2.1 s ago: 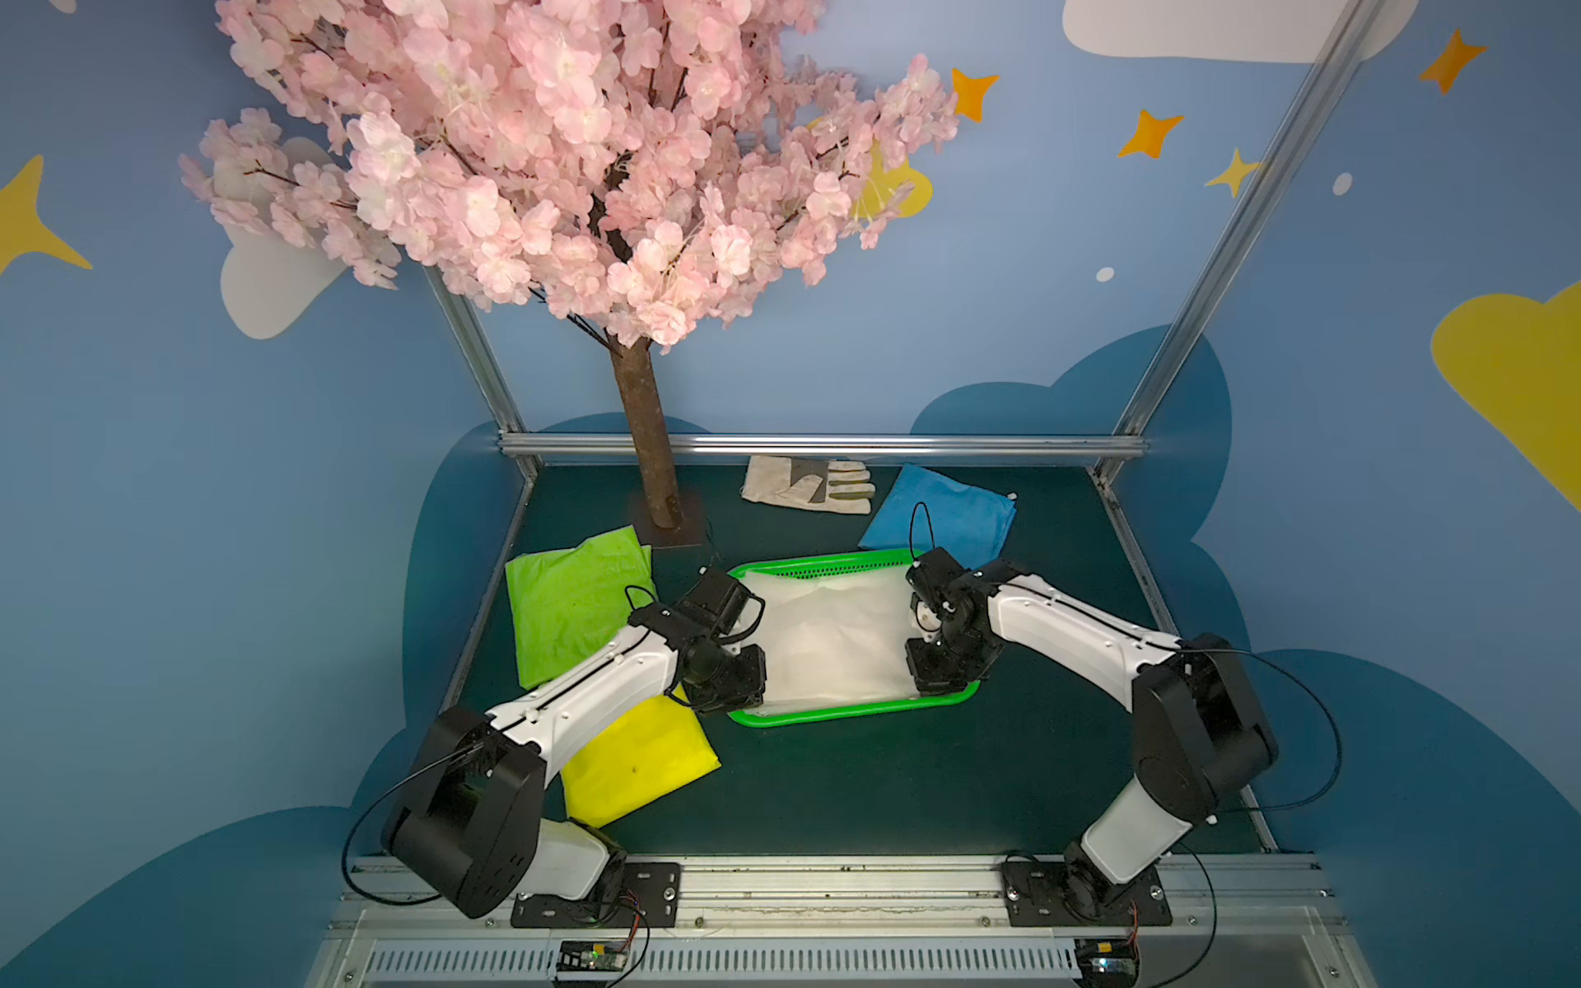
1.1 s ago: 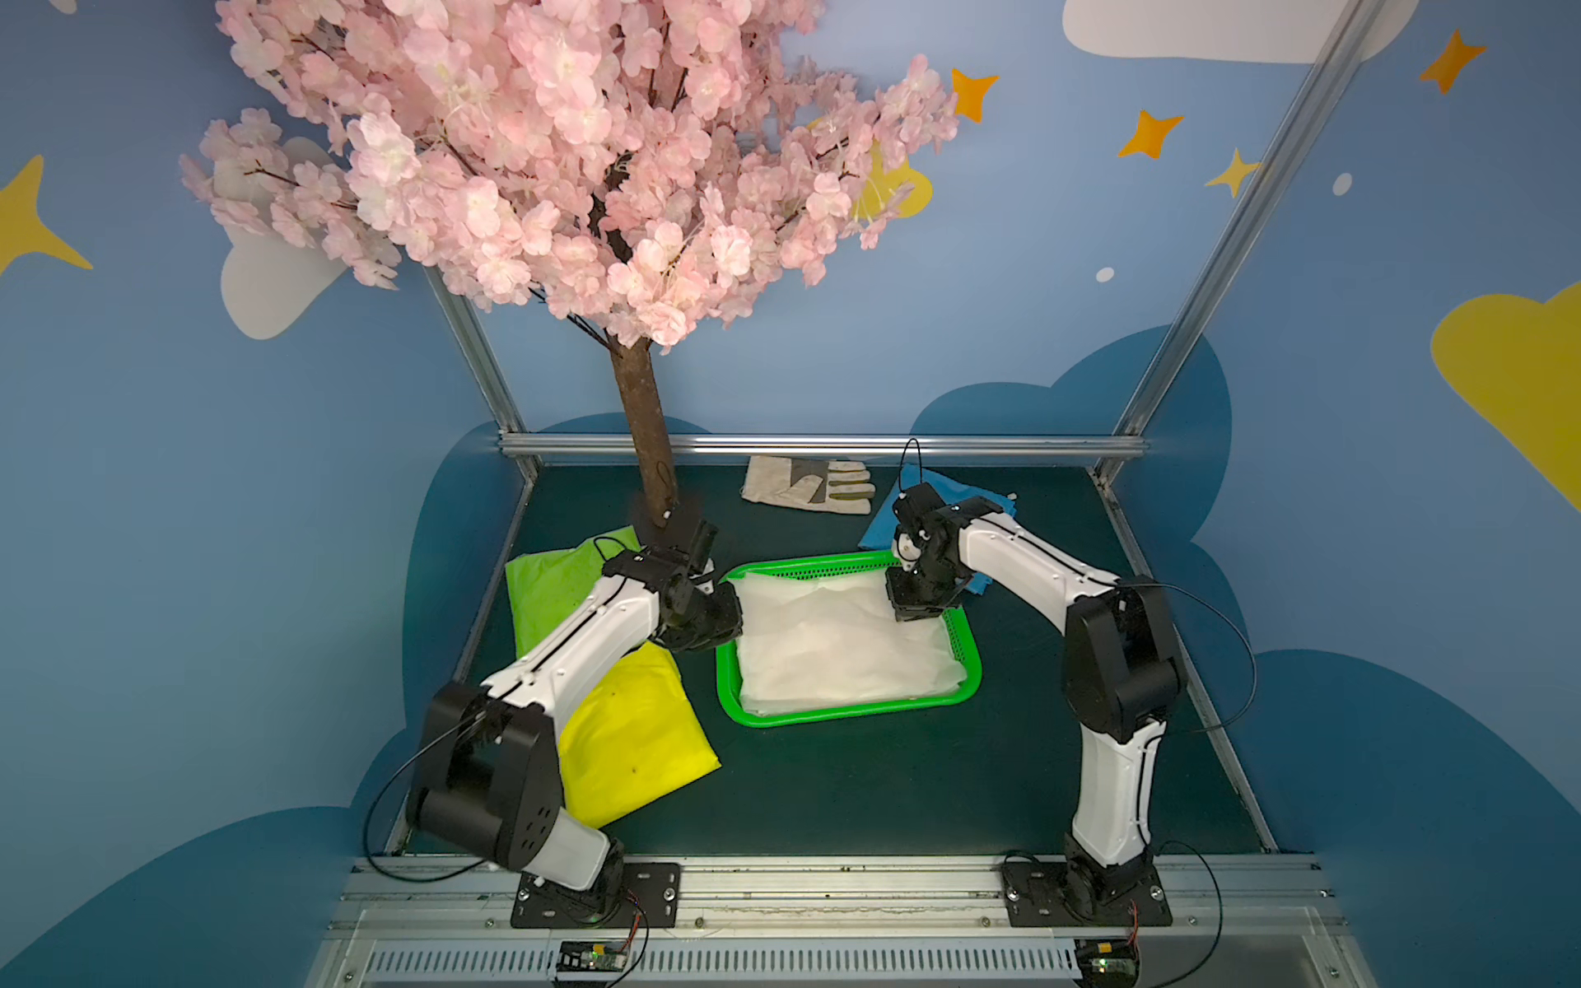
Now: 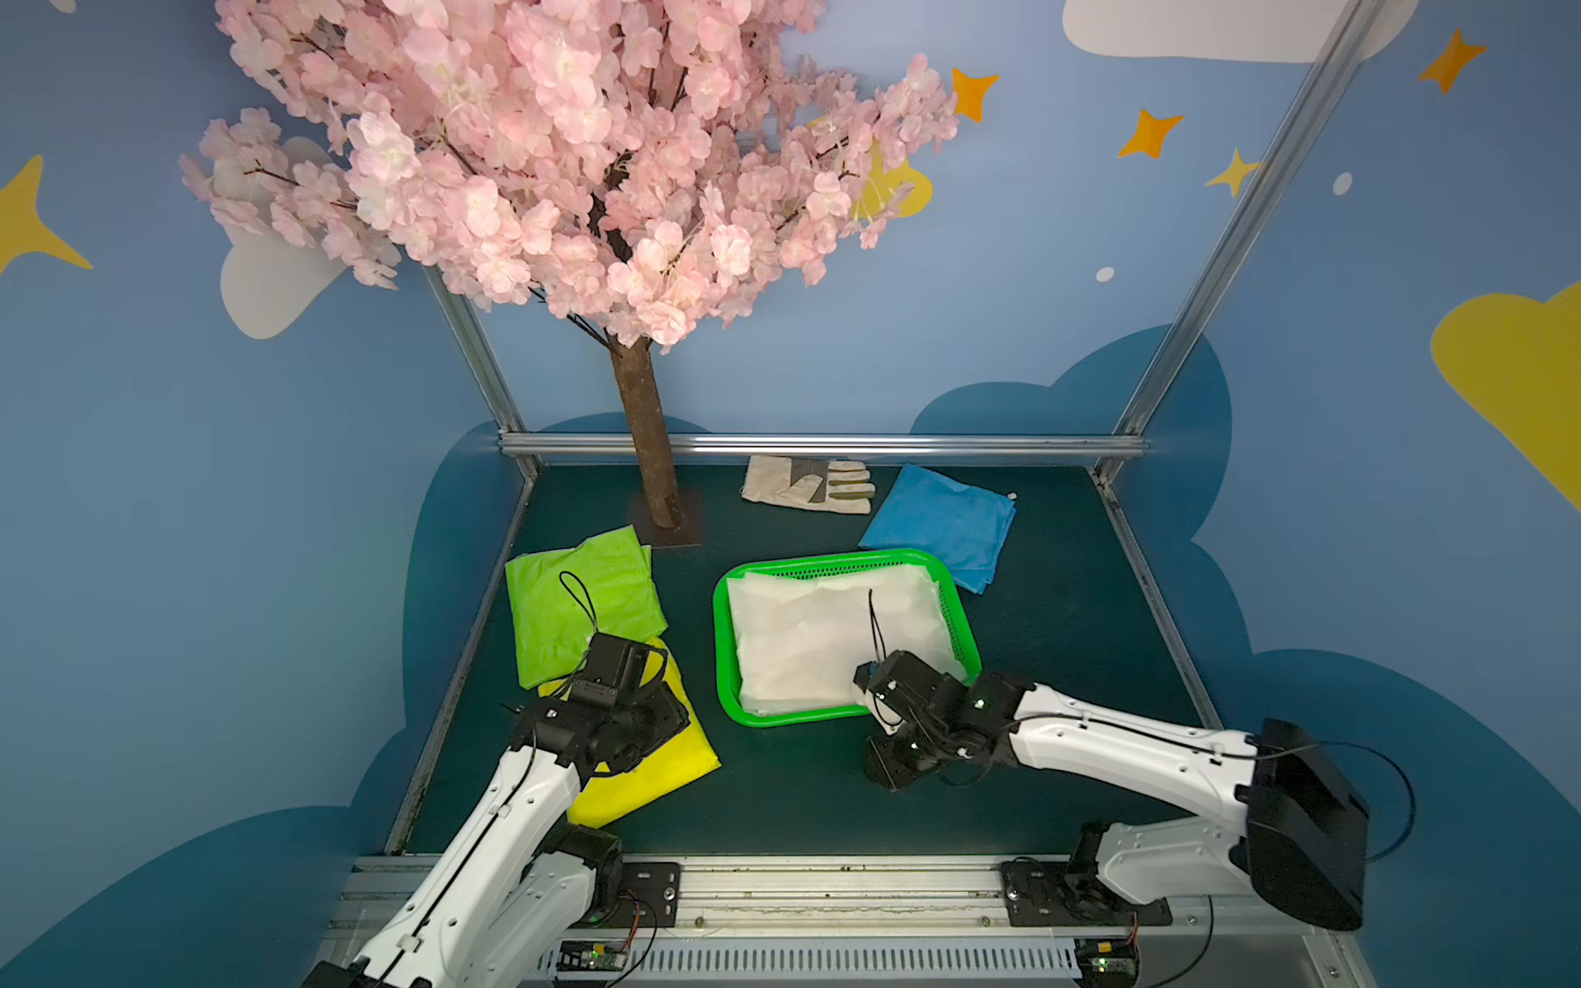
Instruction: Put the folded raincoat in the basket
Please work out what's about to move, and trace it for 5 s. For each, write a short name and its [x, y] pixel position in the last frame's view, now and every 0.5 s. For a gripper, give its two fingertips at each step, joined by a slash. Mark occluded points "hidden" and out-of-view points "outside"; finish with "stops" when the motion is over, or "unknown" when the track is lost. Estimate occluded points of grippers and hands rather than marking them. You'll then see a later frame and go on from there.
green plastic basket: [845, 637] [822, 578] [820, 566] stops
white folded raincoat: [842, 640] [822, 578] [820, 566] stops
yellow folded raincoat: [627, 734] [627, 734] [627, 734] [627, 734] [675, 730] [765, 724] [741, 734] [739, 734] [777, 752] [815, 763] [814, 763]
left gripper: [682, 719]/[660, 743] [682, 721]/[660, 746] [682, 725]/[660, 750] [682, 728]/[660, 753] [692, 730]/[670, 757] [708, 733]/[683, 765] [689, 746]/[667, 773] [687, 748]/[665, 775] [707, 744]/[686, 770] [740, 746]/[720, 766] [751, 759]/[735, 773]
right gripper: [872, 773]/[892, 788] [818, 683]/[836, 695] [757, 735]/[773, 748] [709, 750]/[724, 761] [728, 770]/[741, 781] [768, 791]/[787, 811] [815, 741]/[827, 758] [809, 722]/[821, 734] [856, 743]/[870, 756] [883, 733]/[903, 753] [862, 728]/[880, 738]

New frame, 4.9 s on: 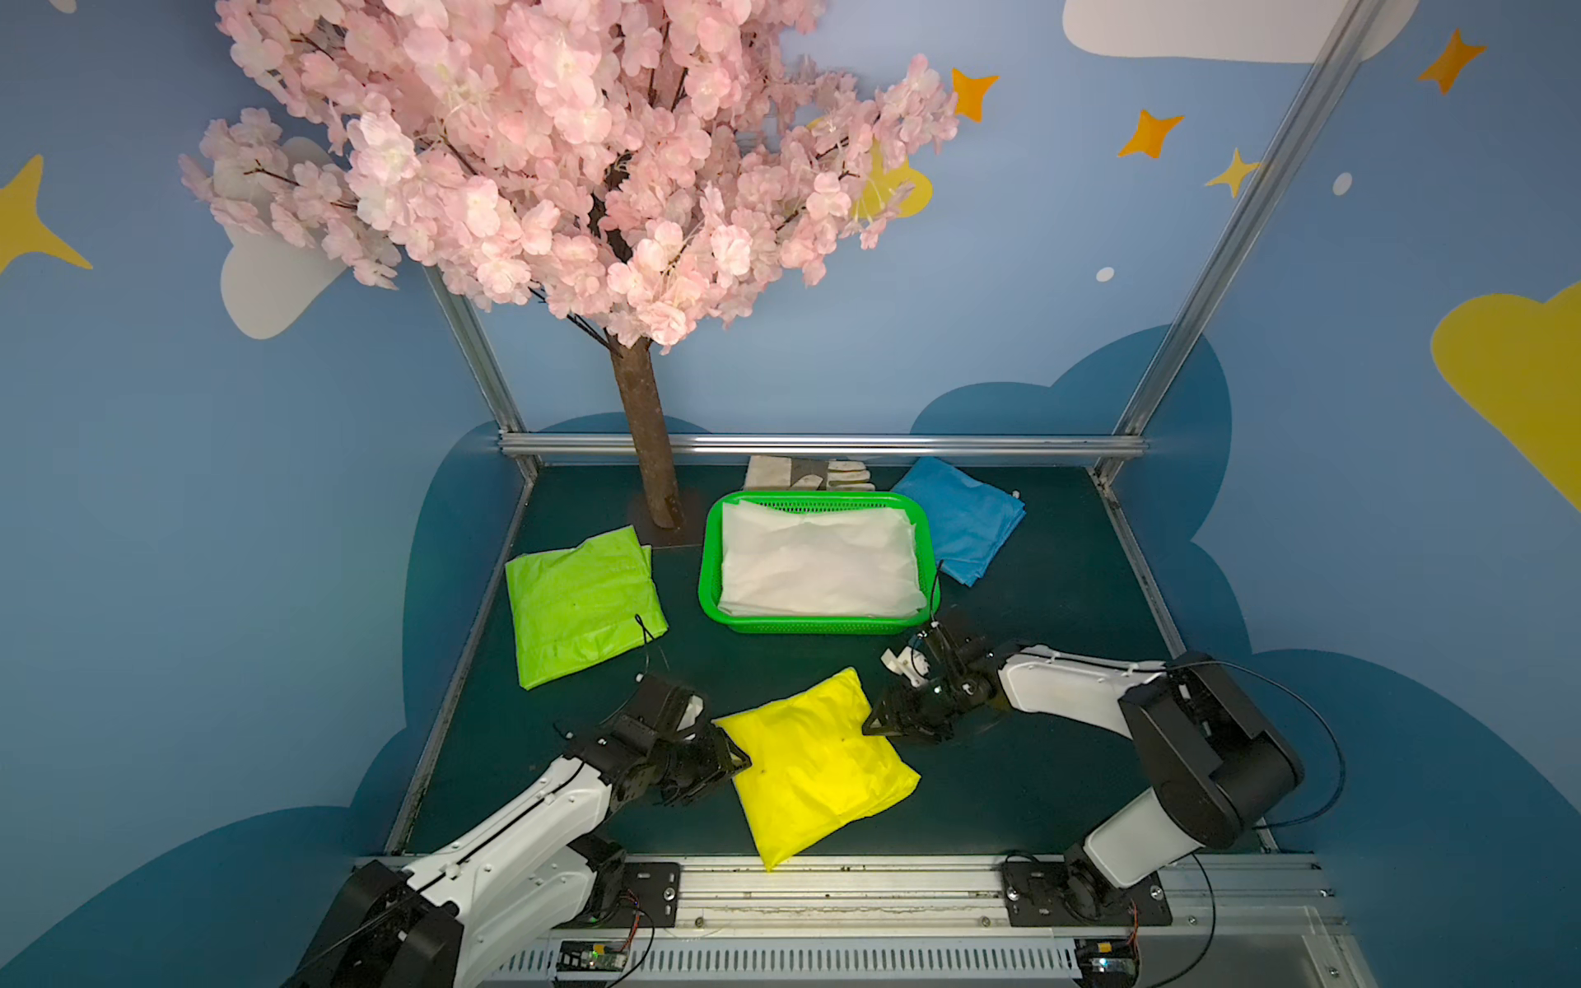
yellow folded raincoat: [815, 763] [810, 763] [800, 756] [823, 603] [817, 548] [815, 563] stops
lime green folded raincoat: [583, 605] [583, 605] [583, 605] [583, 605] [583, 605] [583, 605] [583, 605] [584, 606] [592, 618] [626, 669] [660, 720]
left gripper: [751, 758]/[734, 773] [751, 761]/[741, 771] [736, 743]/[729, 753] [758, 588]/[751, 595] [767, 525]/[762, 530] [776, 535]/[765, 542] [763, 534]/[733, 552] [682, 572]/[656, 594] [681, 619]/[660, 634] [715, 689]/[697, 702] [749, 759]/[734, 770]
right gripper: [862, 726]/[882, 736] [862, 736]/[872, 743] [860, 736]/[870, 746] [887, 595]/[897, 603] [871, 546]/[879, 553] [868, 558]/[880, 567] [873, 546]/[893, 563] [857, 587]/[877, 602] [879, 638]/[897, 655] [890, 666]/[909, 682] [901, 694]/[921, 709]

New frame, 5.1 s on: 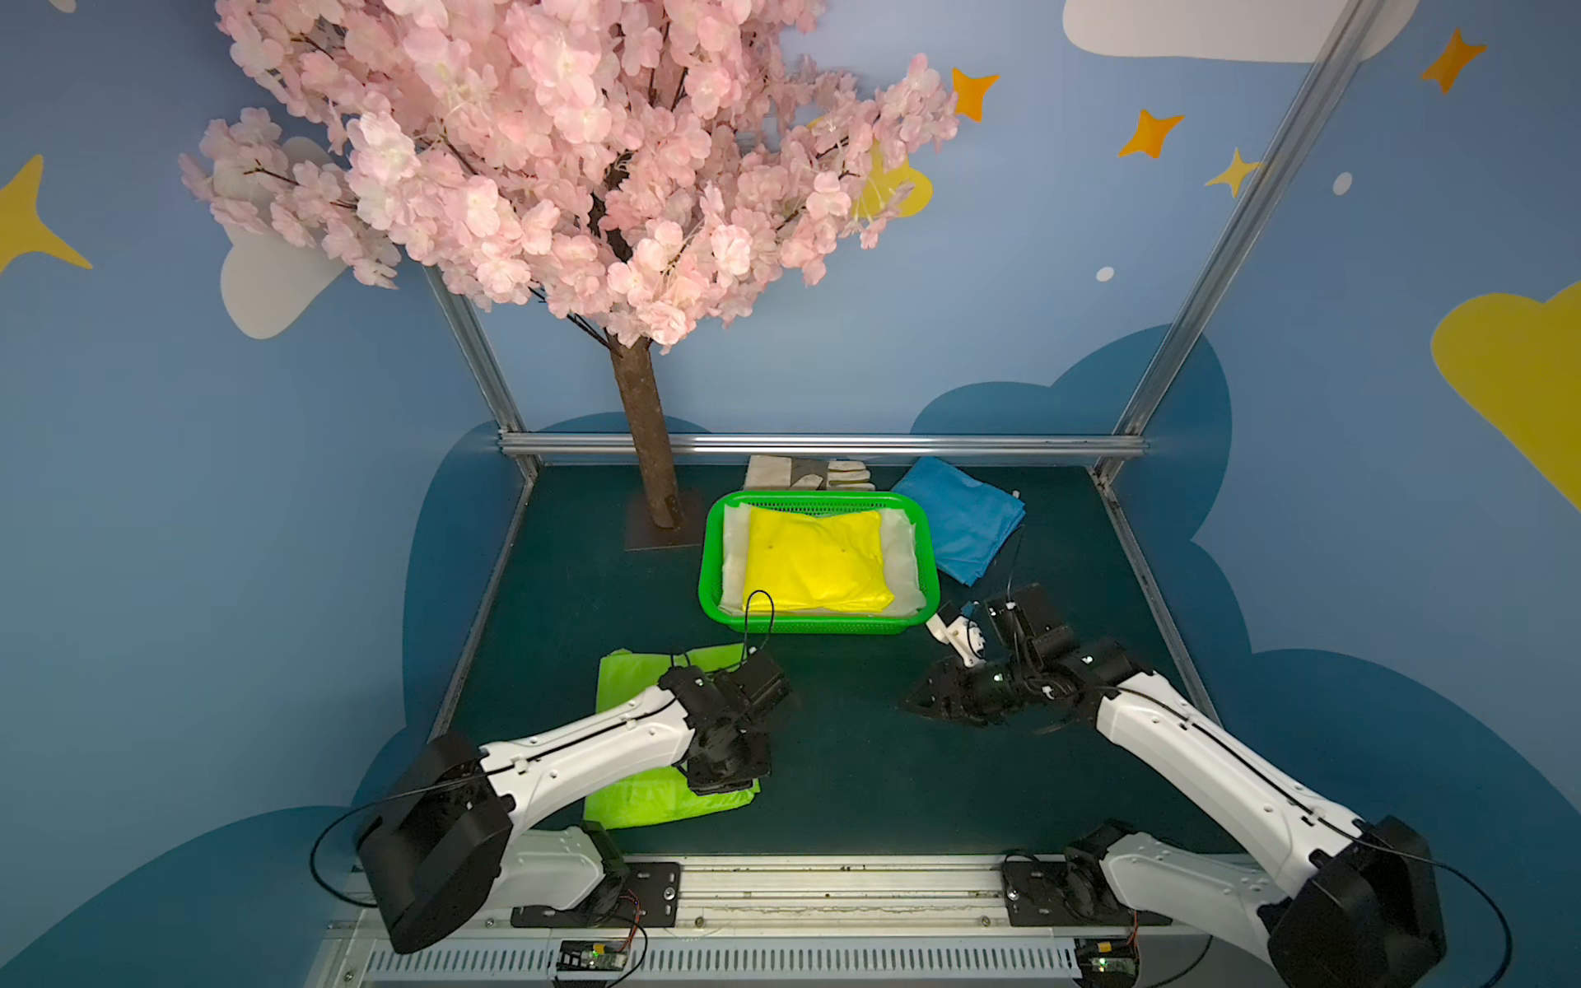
lime green folded raincoat: [669, 734] [796, 754] [798, 756] [801, 752] [813, 741] [812, 743] [814, 691] [824, 554] stops
left gripper: [758, 778]/[744, 788] [882, 762]/[862, 769] [807, 757]/[778, 769] [744, 758]/[723, 782] [762, 750]/[747, 769] [755, 753]/[745, 765] [752, 696]/[744, 705] [766, 553]/[759, 560] [767, 540]/[760, 548] [766, 535]/[756, 544] [769, 505]/[751, 517]
right gripper: [904, 701]/[924, 716] [903, 709]/[925, 723] [872, 721]/[894, 732] [854, 725]/[874, 732] [870, 721]/[880, 729] [870, 724]/[880, 731] [875, 678]/[884, 686] [888, 553]/[895, 560] [880, 544]/[888, 552] [875, 537]/[888, 546] [882, 498]/[904, 512]

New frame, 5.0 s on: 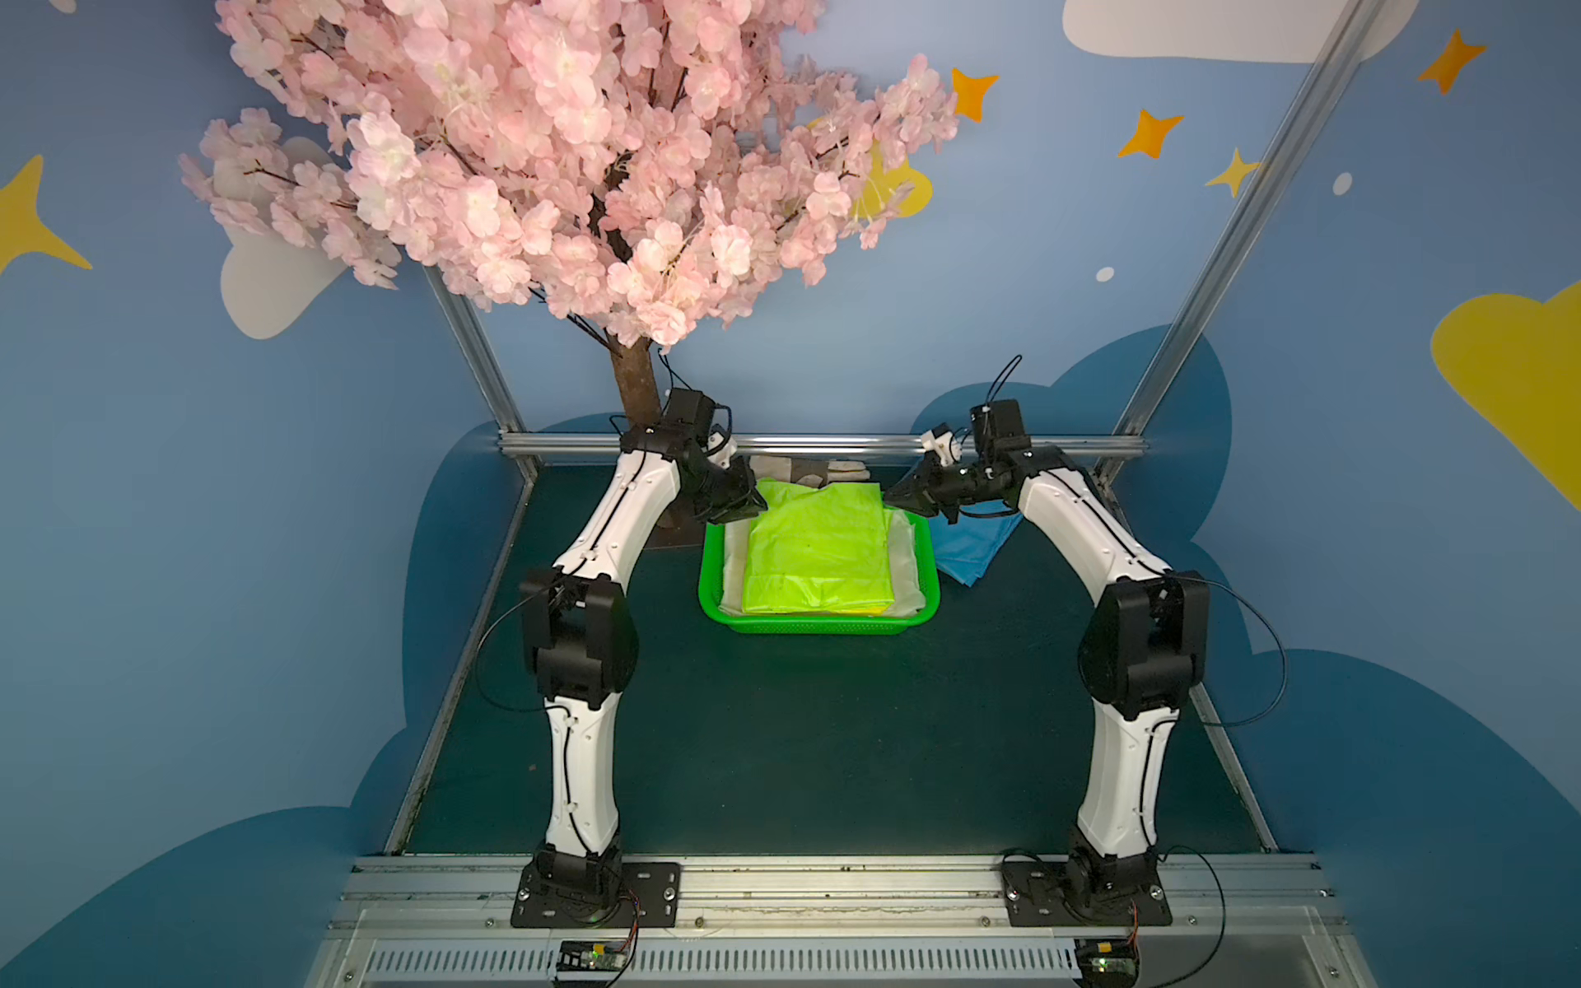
blue folded raincoat: [951, 519] [951, 519] [951, 519] [951, 519] [951, 519] [951, 519] [951, 516] [1008, 561] [1035, 583] stops
left gripper: [768, 504]/[751, 516] [778, 519]/[758, 526] [780, 539]/[762, 551] [785, 560]/[758, 577] [779, 588]/[745, 611] [776, 657]/[744, 682] [773, 657]/[744, 679] [773, 657]/[744, 679] [771, 664]/[740, 686] [768, 671]/[736, 693] [768, 677]/[736, 697]
right gripper: [884, 496]/[907, 511] [847, 516]/[870, 529] [860, 539]/[880, 551] [871, 558]/[895, 572] [913, 549]/[937, 572] [973, 551]/[998, 580] [963, 566]/[981, 580] [1033, 610]/[1050, 625] [1050, 596]/[1064, 624] [967, 560]/[990, 579] [951, 567]/[976, 583]

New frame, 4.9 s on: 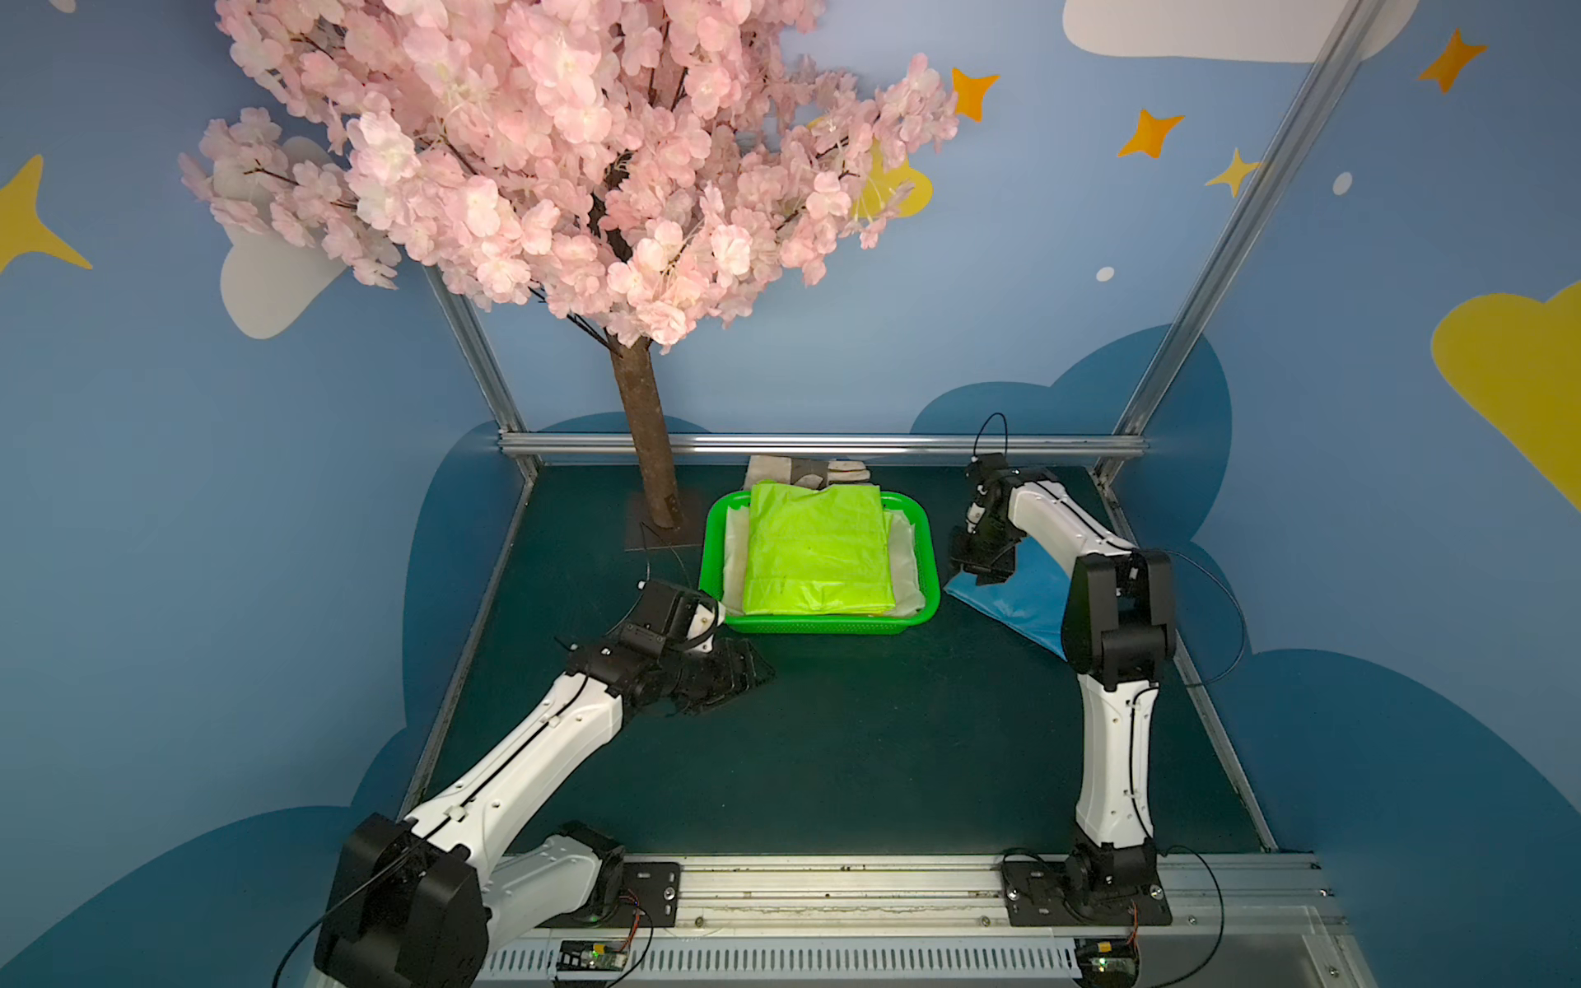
blue folded raincoat: [1035, 583] [1035, 583] [1037, 589] [1029, 648] [996, 731] [933, 769] [862, 771] [859, 769] [812, 753] [807, 743] [800, 743]
left gripper: [768, 677]/[736, 697] [768, 679]/[736, 699] [768, 679]/[736, 699] [768, 679]/[736, 699] [770, 684]/[737, 703] [773, 693]/[739, 713] [772, 708]/[740, 730] [790, 724]/[755, 746] [777, 726]/[741, 743] [763, 729]/[733, 744] [756, 732]/[728, 747]
right gripper: [954, 566]/[978, 583] [941, 571]/[968, 583] [950, 587]/[965, 594] [969, 680]/[984, 688] [923, 760]/[937, 767] [861, 764]/[879, 772] [858, 745]/[882, 755] [927, 767]/[954, 780] [865, 722]/[892, 731] [866, 731]/[885, 736] [858, 734]/[872, 739]

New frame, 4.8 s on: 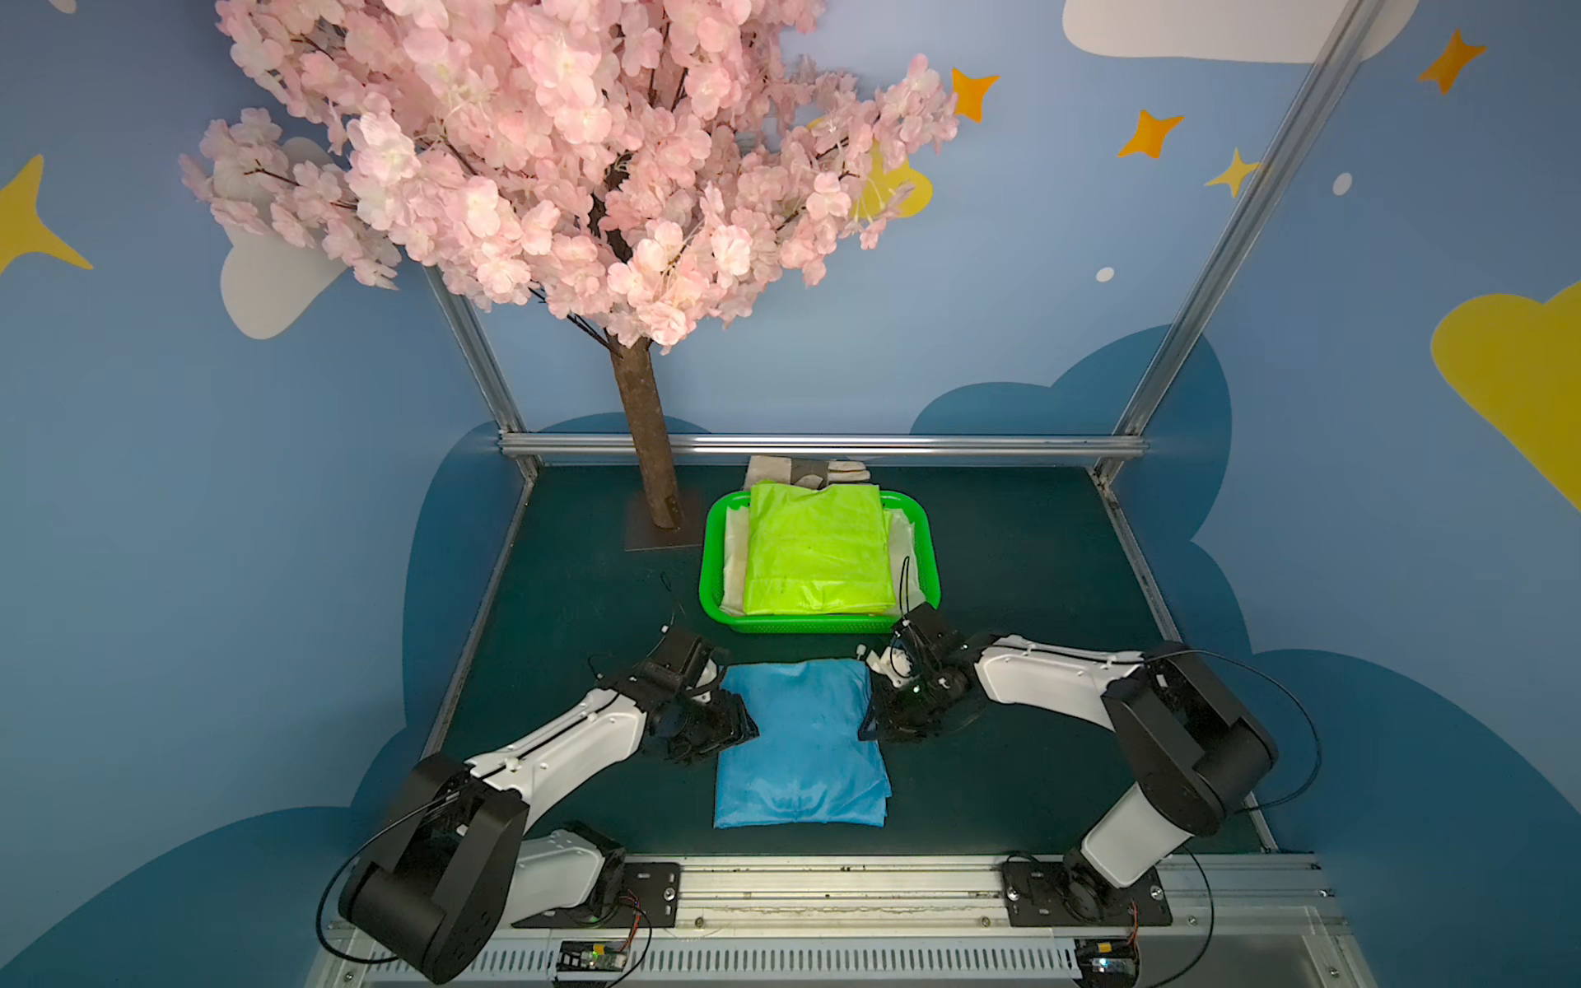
blue folded raincoat: [800, 743] [799, 743] [798, 743] [805, 713] [817, 628] [829, 538] stops
left gripper: [758, 731]/[729, 746] [753, 733]/[727, 748] [734, 742]/[724, 750] [734, 710]/[725, 719] [746, 622]/[737, 631] [764, 531]/[756, 538] [765, 540]/[758, 548] [765, 535]/[738, 556] [784, 502]/[751, 521] [789, 497]/[771, 514] [767, 498]/[742, 517]
right gripper: [857, 734]/[872, 739] [859, 734]/[872, 739] [860, 734]/[870, 739] [871, 701]/[881, 708] [884, 620]/[894, 627] [891, 533]/[901, 540] [886, 541]/[896, 548] [882, 534]/[900, 551] [878, 484]/[900, 503] [852, 505]/[874, 520] [881, 489]/[905, 509]

